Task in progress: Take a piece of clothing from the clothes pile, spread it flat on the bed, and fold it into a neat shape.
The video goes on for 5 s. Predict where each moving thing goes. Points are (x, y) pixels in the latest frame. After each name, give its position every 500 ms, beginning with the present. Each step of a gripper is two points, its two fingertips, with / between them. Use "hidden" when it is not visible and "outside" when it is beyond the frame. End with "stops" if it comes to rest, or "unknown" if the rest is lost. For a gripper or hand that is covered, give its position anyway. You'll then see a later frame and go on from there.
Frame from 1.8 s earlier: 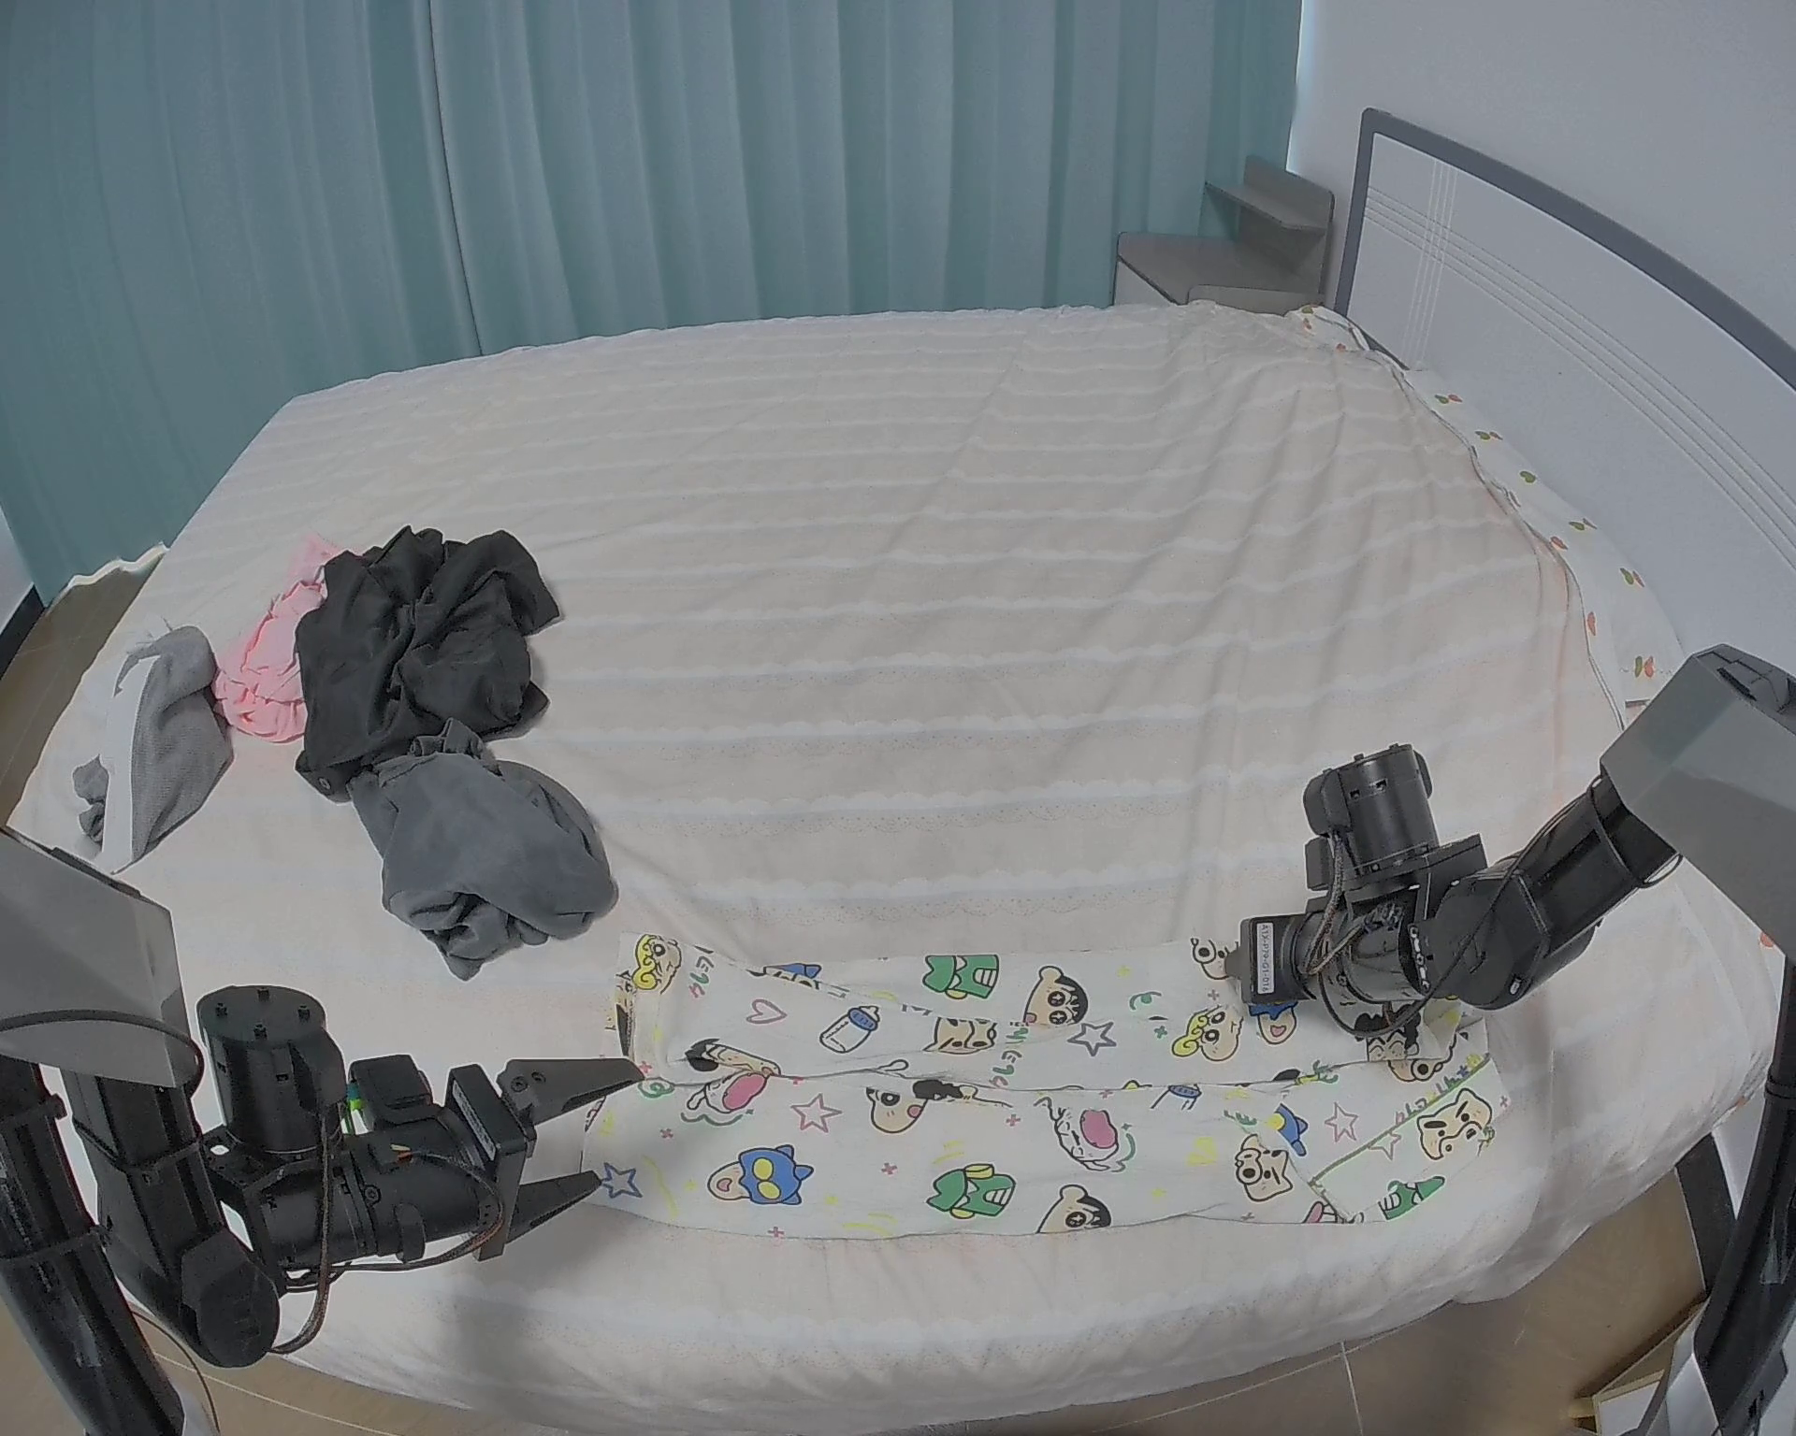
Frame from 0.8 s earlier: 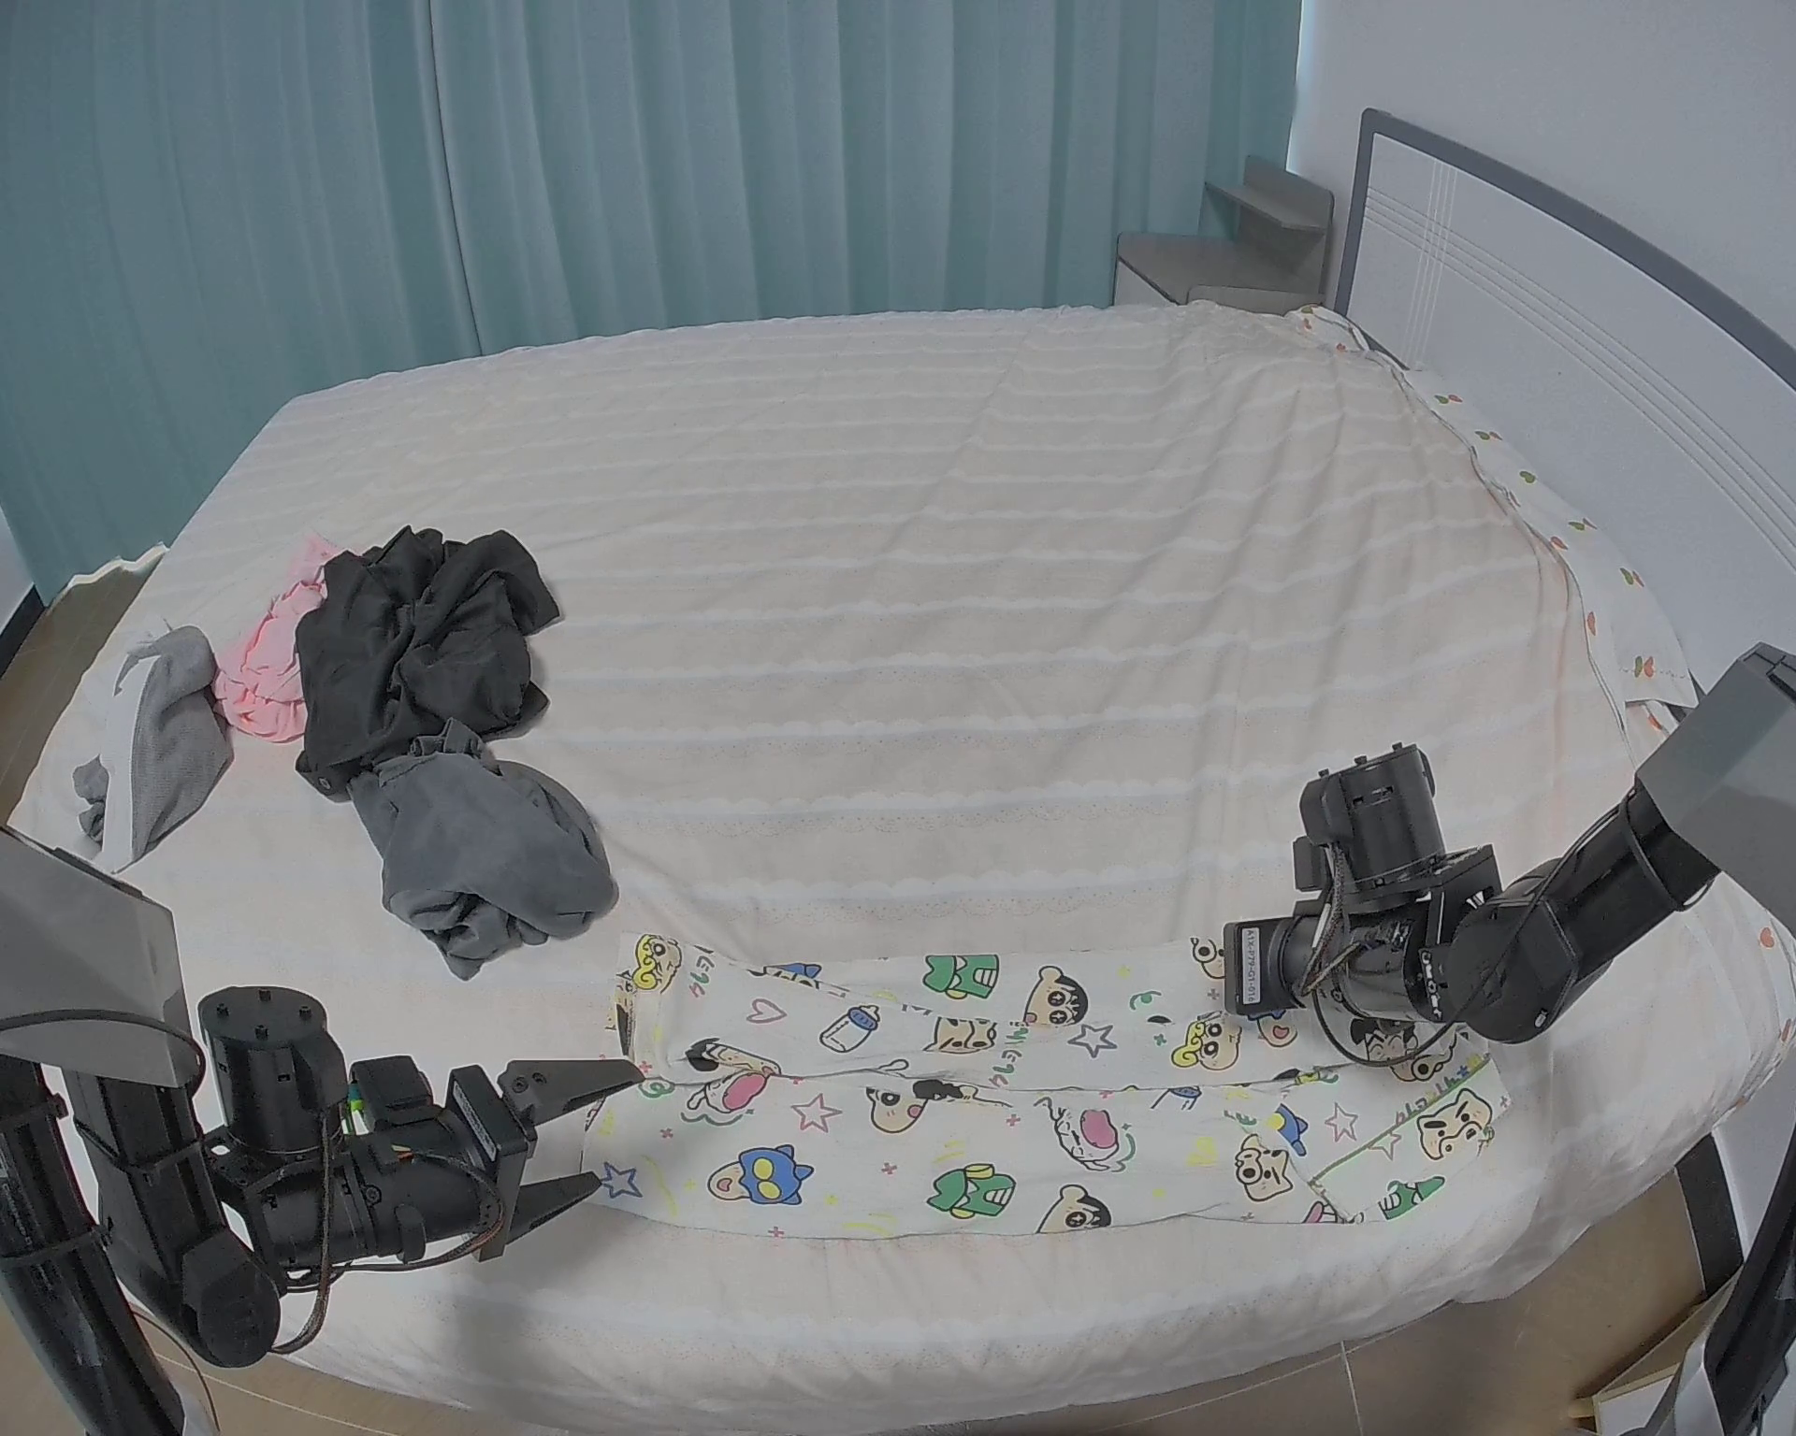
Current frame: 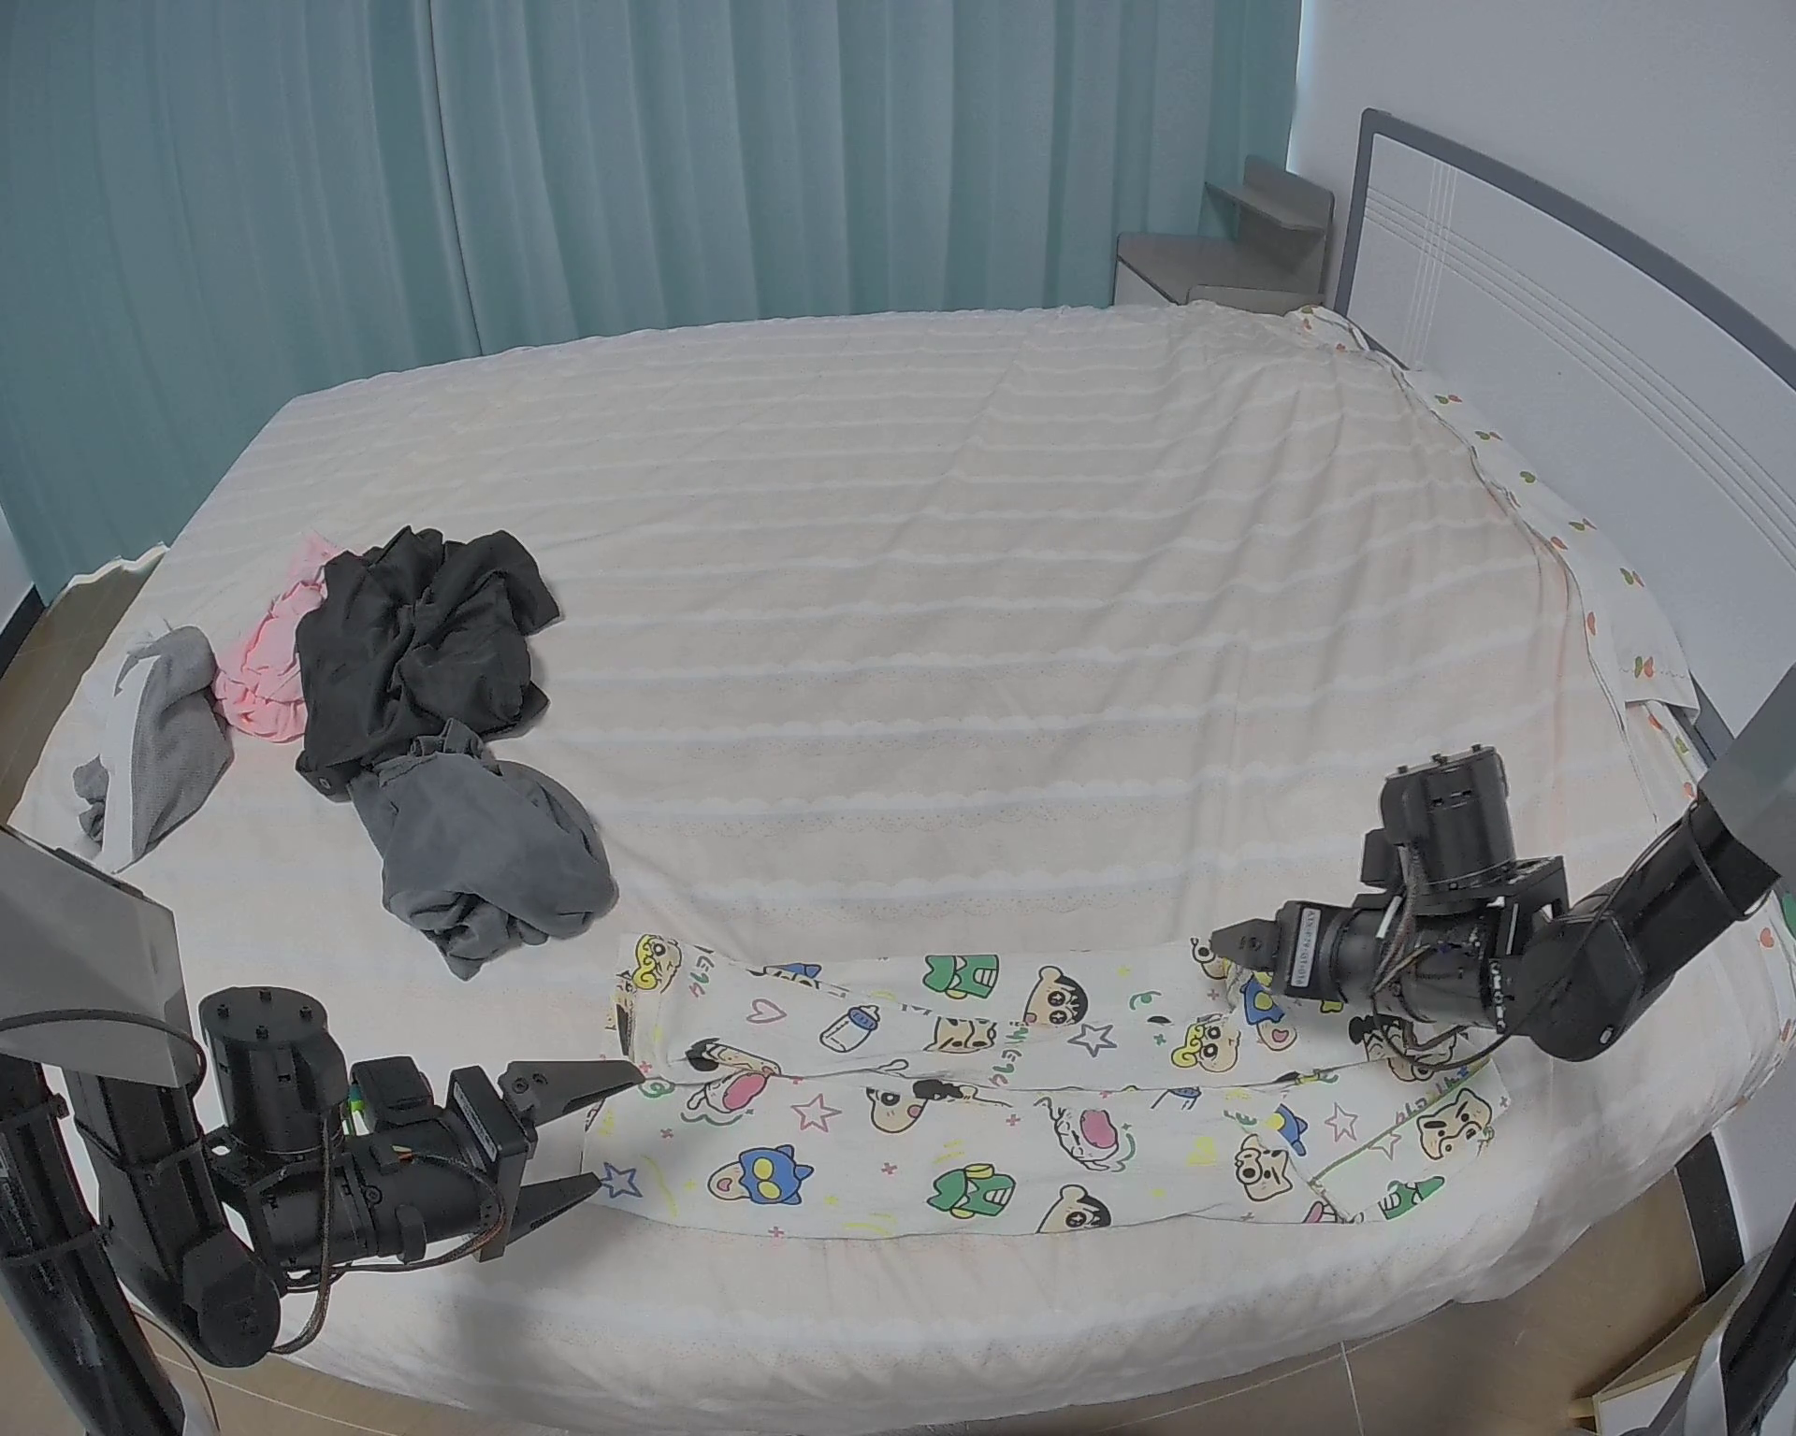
robot's left gripper: (592, 1175)/(627, 1072) (595, 1176)/(630, 1072) (575, 1148)/(615, 1047) (570, 1073)/(659, 989) (540, 928)/(680, 904) (597, 962)/(726, 950) (645, 984)/(652, 984) (628, 961)/(635, 961) (612, 995)/(629, 997) (568, 978)/(703, 999) (587, 1003)/(717, 1024)
robot's right gripper: (1215, 927)/(1334, 945) (1323, 878)/(1401, 937) (1402, 869)/(1466, 941) (1487, 844)/(1528, 929) (1510, 835)/(1544, 920) (1493, 859)/(1529, 935) (1488, 865)/(1525, 940) (1488, 868)/(1525, 943) (1488, 867)/(1526, 942) (1488, 868)/(1525, 943) (1477, 882)/(1516, 954)

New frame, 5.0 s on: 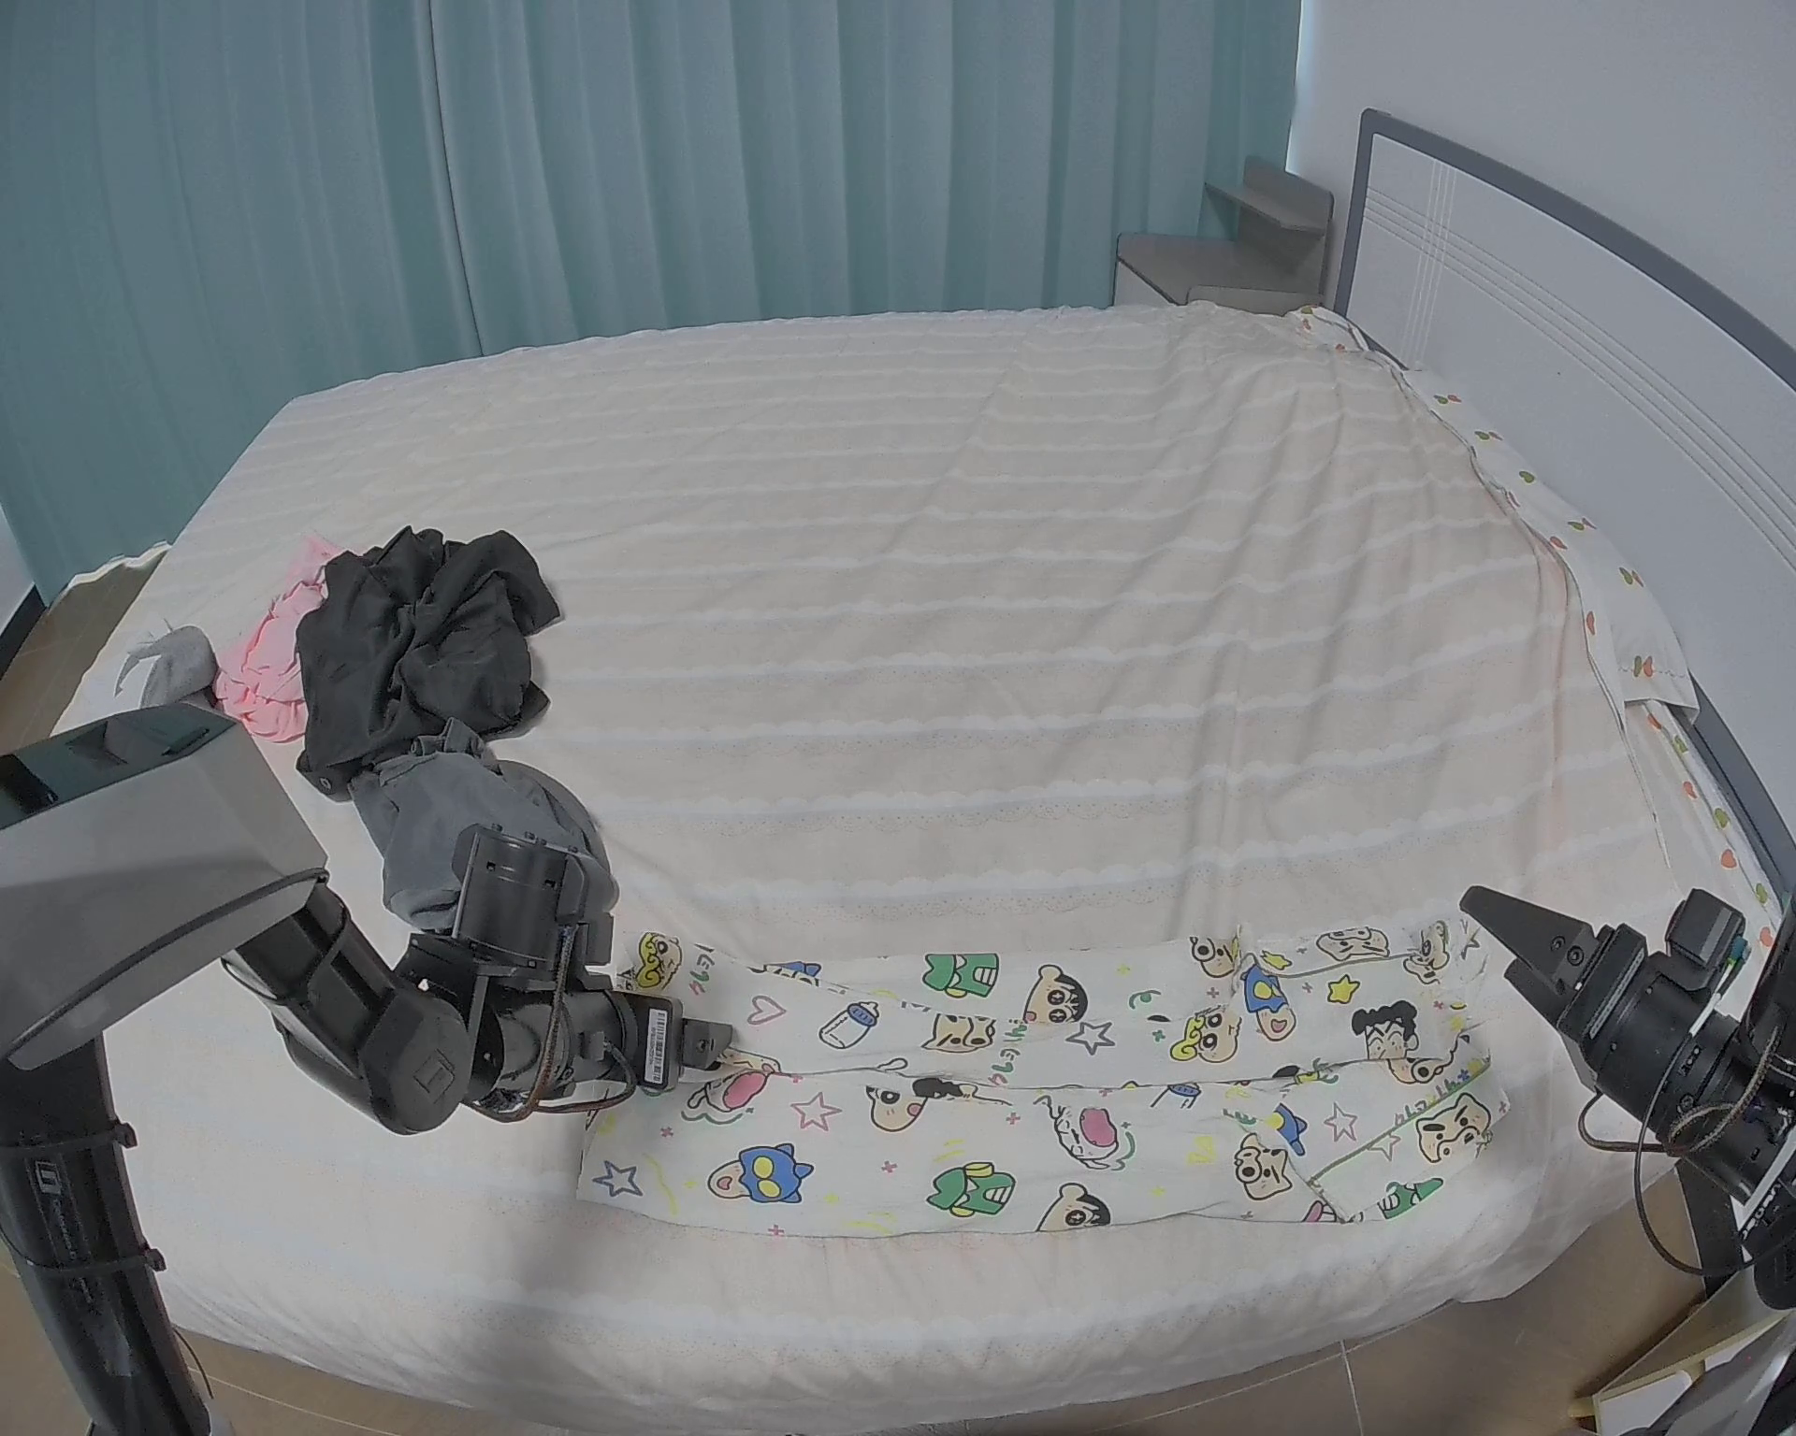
white cartoon-print shirt: (1044, 1083) (1044, 1083) (1045, 1084) (1034, 1087) (984, 1088) (895, 1090) (798, 1091) (707, 1091) (758, 1077) (834, 1066) (900, 1060)
robot's left gripper: (587, 1003)/(717, 1024) (592, 1029)/(722, 1052) (654, 1055)/(685, 1061) (655, 1056)/(664, 1057) (586, 1050)/(595, 1052) (473, 1033)/(481, 1034) (326, 1018)/(333, 1018) (271, 1014)/(276, 1013) (411, 935)/(419, 933) (660, 850)/(671, 849) (957, 866)/(971, 865)
robot's right gripper: (1477, 882)/(1516, 954) (1474, 887)/(1513, 959) (1473, 889)/(1512, 960) (1473, 889)/(1512, 961) (1474, 888)/(1513, 960) (1474, 889)/(1513, 961) (1475, 889)/(1514, 961) (1476, 888)/(1514, 961) (1471, 892)/(1509, 966) (1451, 911)/(1494, 985) (1446, 917)/(1491, 990)

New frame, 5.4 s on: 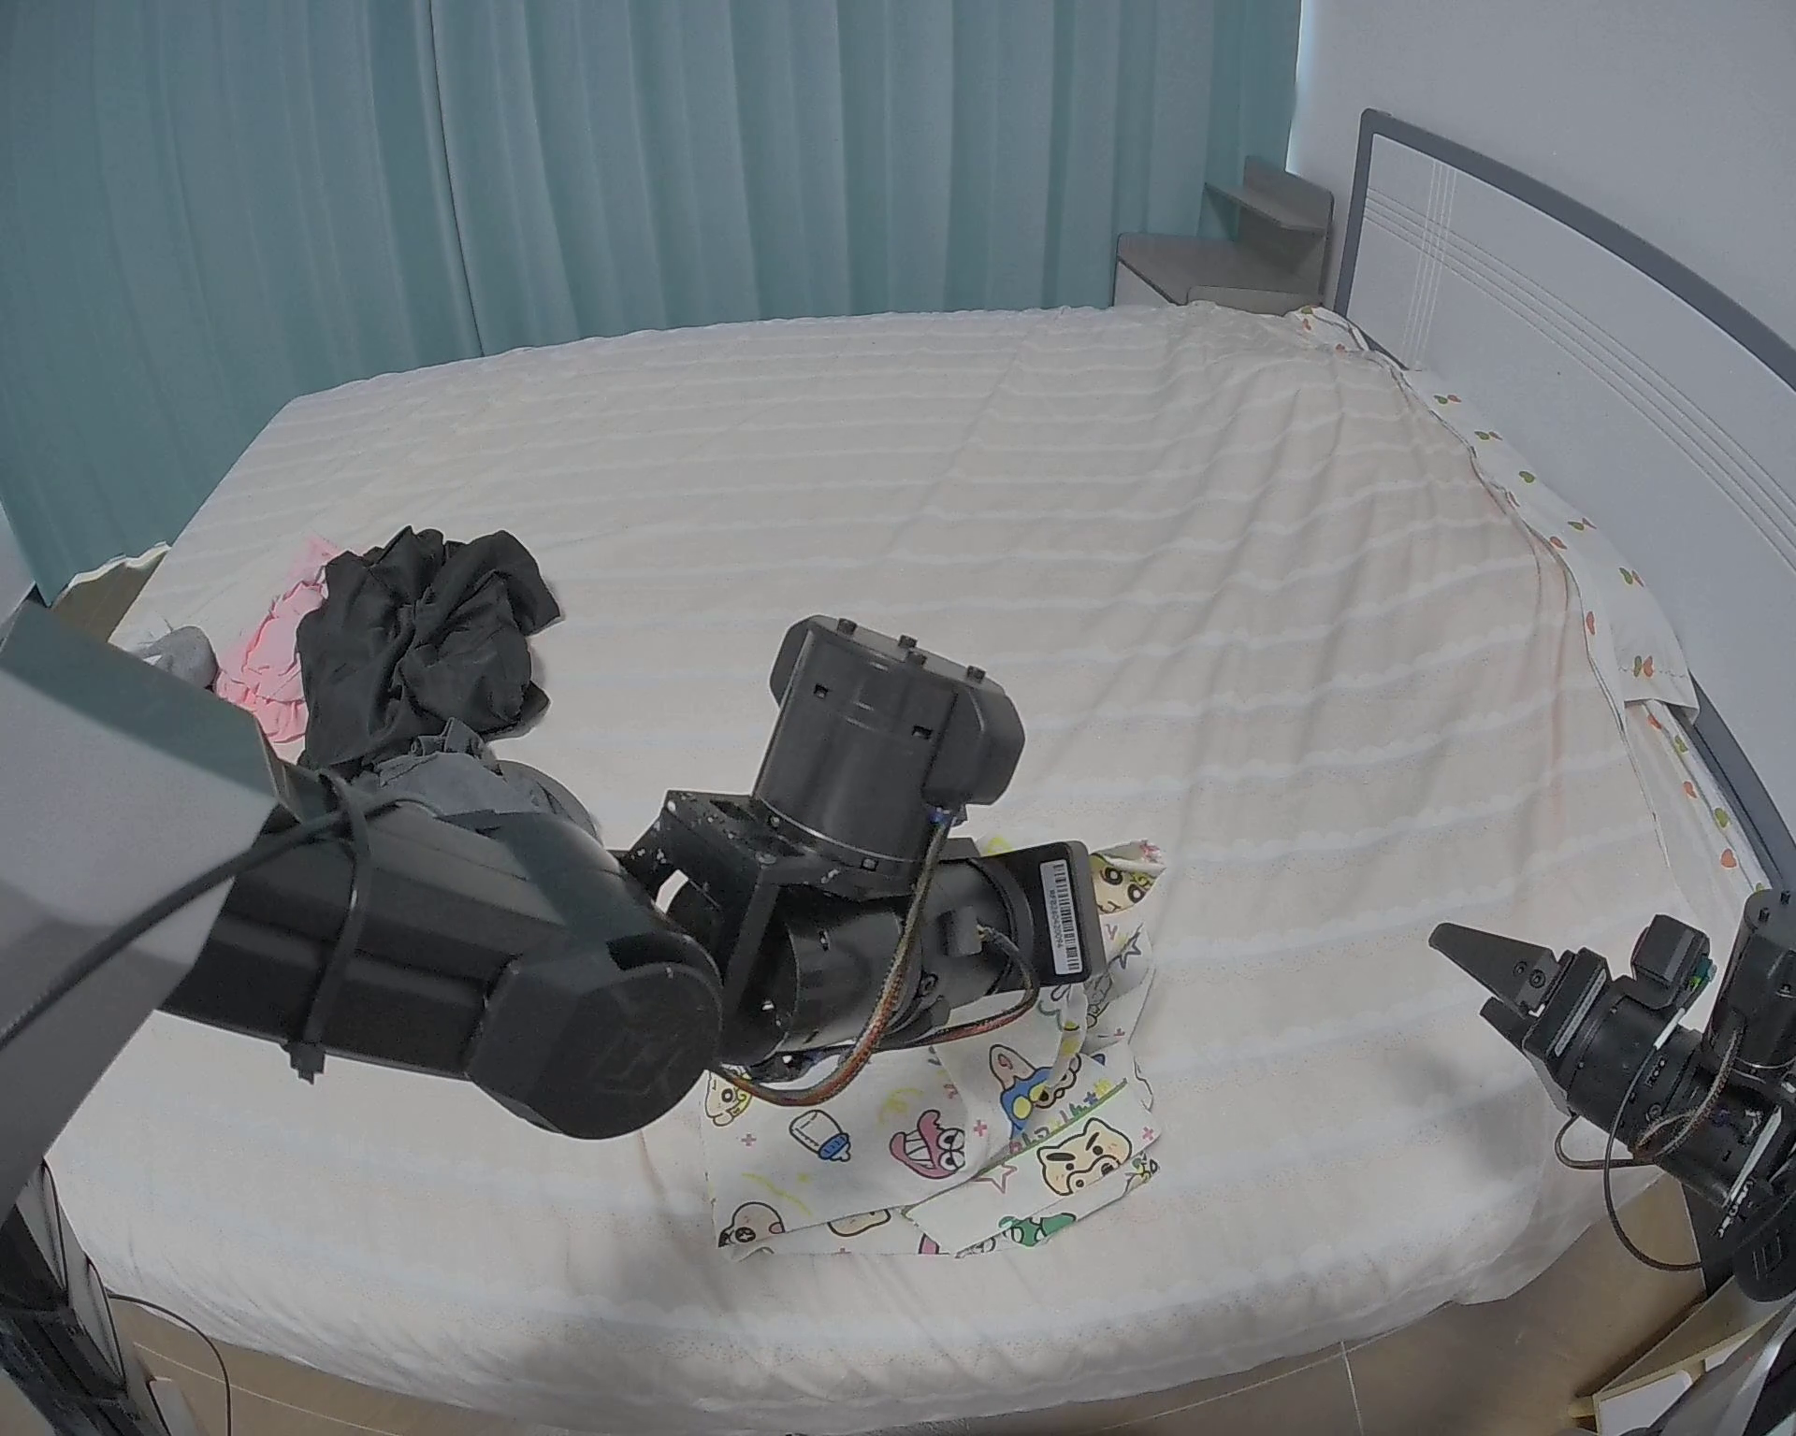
white cartoon-print shirt: (932, 1069) (946, 1085) (946, 1085) (973, 1085) (1000, 1085) (1066, 1089) (1105, 1093) (1107, 1094) (1115, 1093) stops
robot's left gripper: (1045, 897)/(1057, 894) (987, 871)/(1159, 828) (802, 899)/(966, 847) (464, 1014)/(548, 925) (433, 1049)/(494, 956) (429, 1052)/(490, 960) (427, 1053)/(489, 961) (422, 1053)/(482, 960) (421, 1053)/(481, 960) (445, 1077)/(510, 990) (653, 1125)/(765, 1081)
robot's right gripper: (1444, 920)/(1490, 992) (1442, 925)/(1488, 997) (1428, 924)/(1476, 994) (1224, 954)/(1326, 1003) (1114, 976)/(1242, 1009) (1142, 1007)/(1293, 1004) (1181, 976)/(1328, 947) (1207, 1013)/(1347, 977) (1331, 1081)/(1467, 1038) (1307, 1069)/(1429, 1055) (1375, 966)/(1458, 992)

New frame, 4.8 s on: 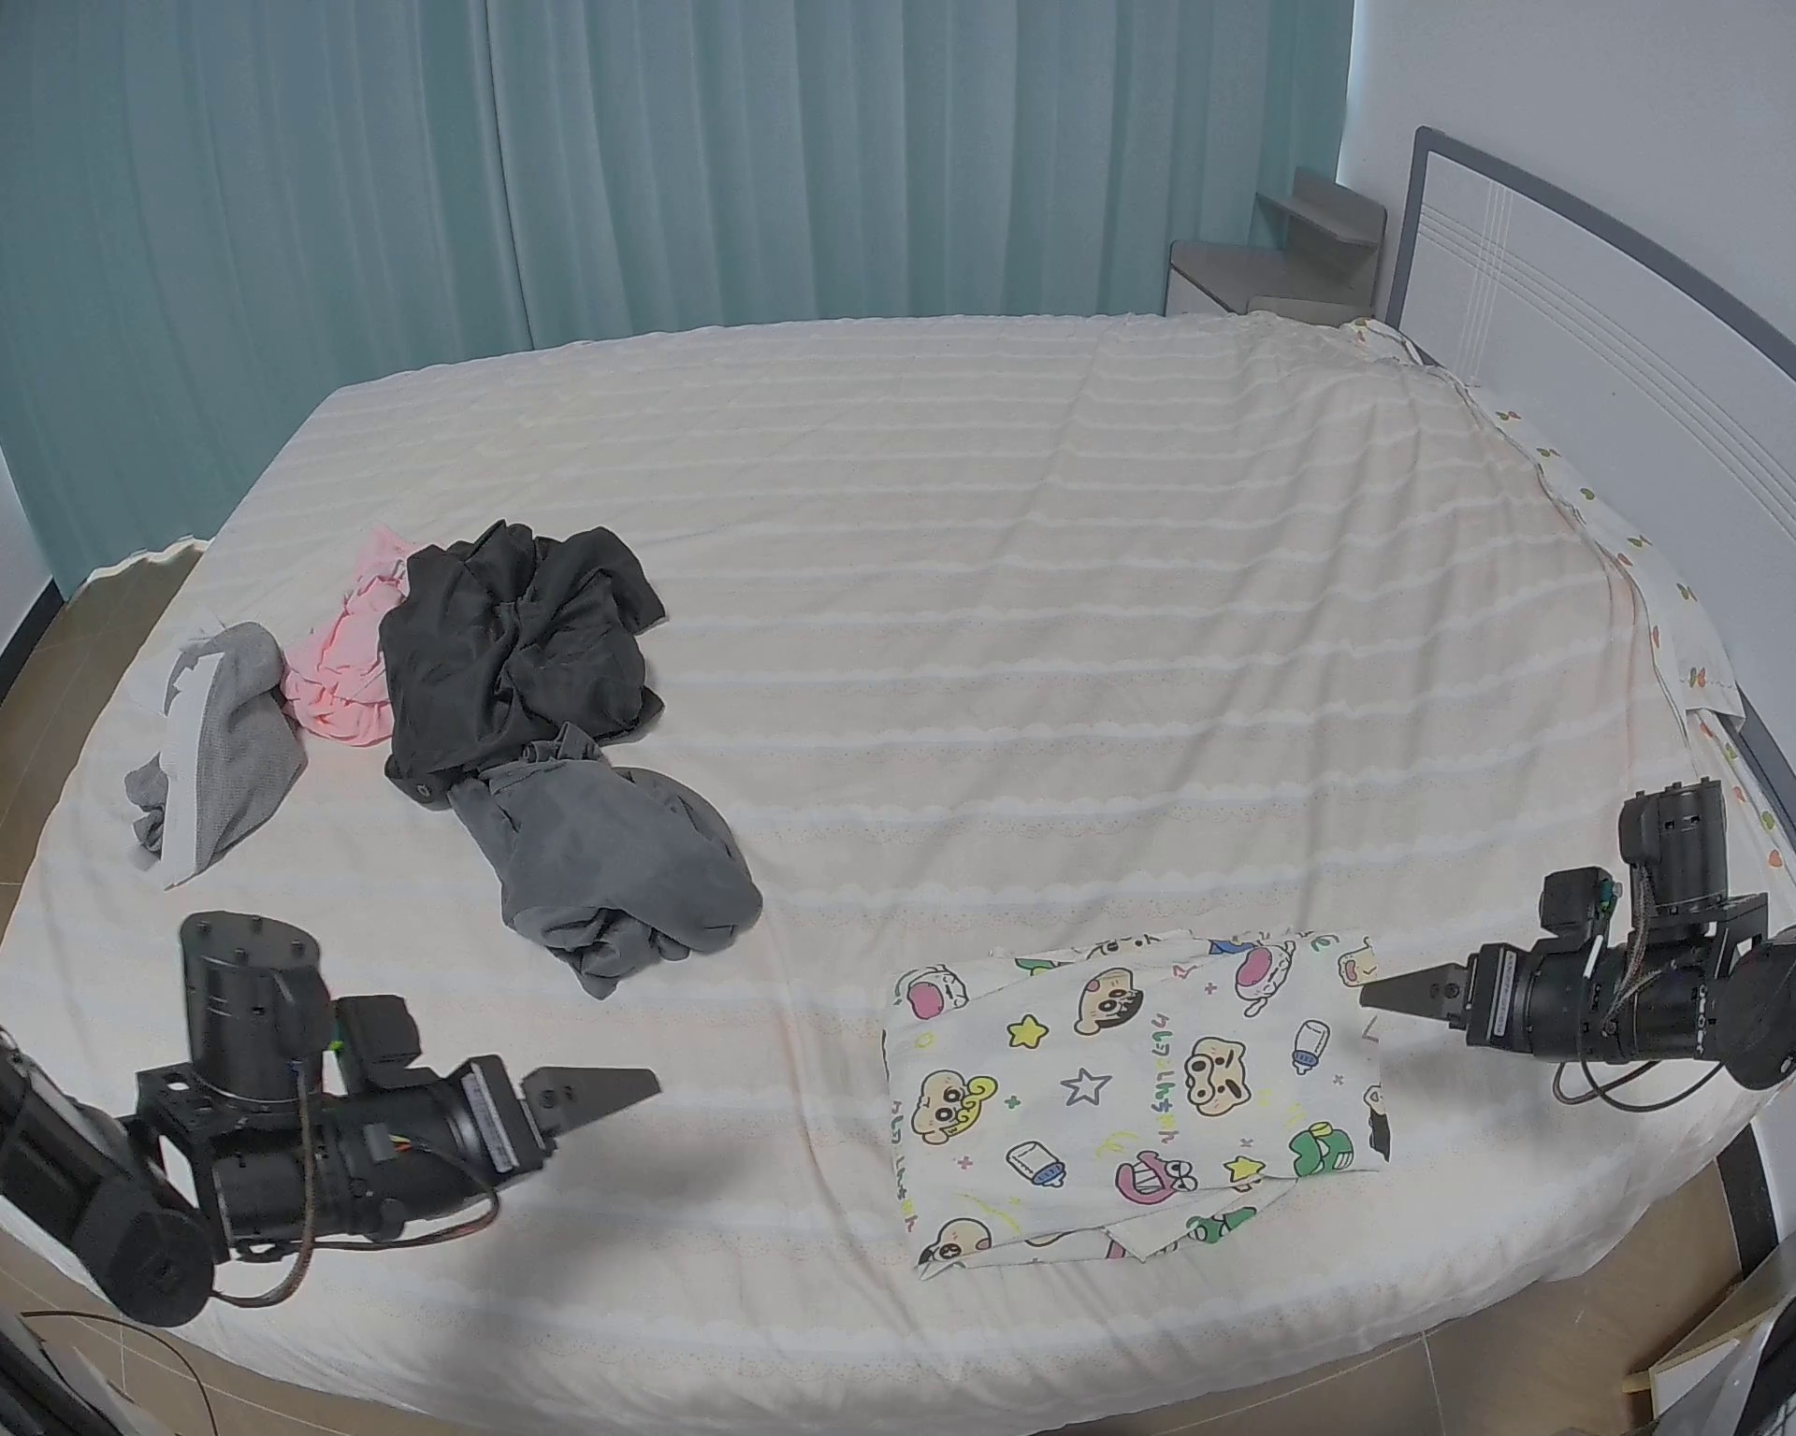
white cartoon-print shirt: (1125, 1091) (1125, 1091) (1125, 1091) (1125, 1091) (1119, 1098) (1101, 1105) (1083, 1108) (1066, 1128) (1030, 1153) (1007, 1172) (1010, 1181)
robot's left gripper: (546, 1135)/(641, 1078) (801, 1089)/(920, 1048) (885, 1105)/(999, 1071) (928, 1101)/(1035, 1048) (982, 1090)/(988, 1087) (954, 1092)/(960, 1090) (921, 1076)/(928, 1074) (894, 1087)/(901, 1084) (852, 1107)/(858, 1104) (817, 1125)/(823, 1122) (814, 1135)/(820, 1132)
robot's right gripper: (1362, 983)/(1450, 1005) (1349, 973)/(1428, 995) (1295, 998)/(1361, 1015) (1236, 1039)/(1300, 1048) (1225, 1051)/(1231, 1052) (1213, 1061)/(1220, 1062) (1208, 1065)/(1214, 1066) (1193, 1076)/(1199, 1077) (1160, 1105)/(1167, 1105) (1142, 1126)/(1148, 1126) (1141, 1140)/(1149, 1140)

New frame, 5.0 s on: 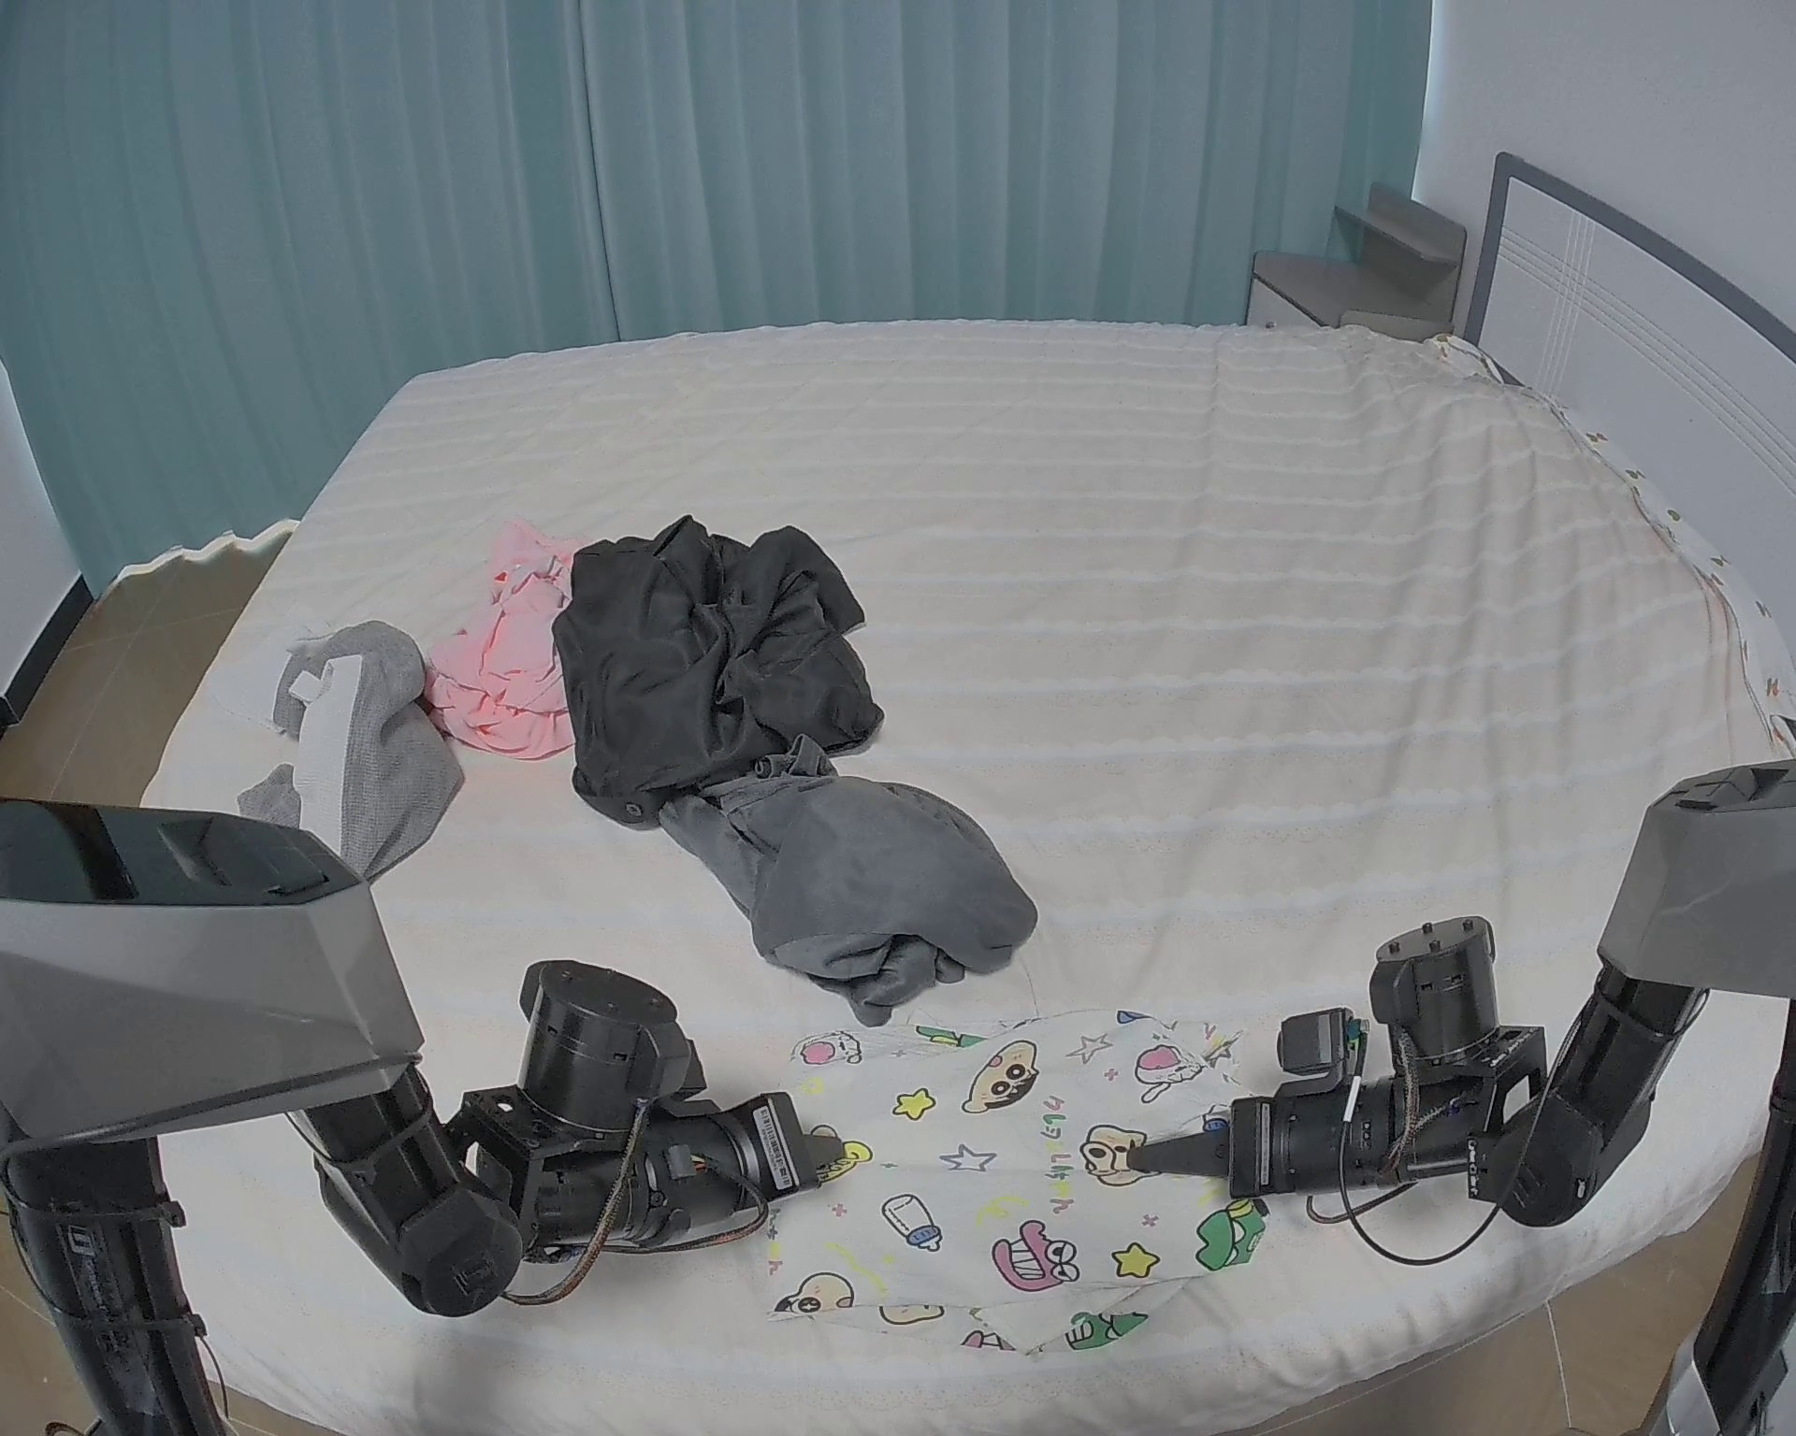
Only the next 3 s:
robot's left gripper: (814, 1135)/(820, 1132) (742, 1169)/(854, 1124) (668, 1108)/(773, 1052) (470, 996)/(565, 939) (99, 1020)/(177, 1003) outside/(12, 1128) (102, 1203)/(226, 1298)
robot's right gripper: (1141, 1140)/(1149, 1140) (1129, 1140)/(1212, 1141) (1271, 1056)/(1342, 1072) (1515, 926)/(1560, 957) (1724, 1021)/(1742, 999) (1714, 1233)/(1793, 1097) (1681, 1204)/(1778, 1132)

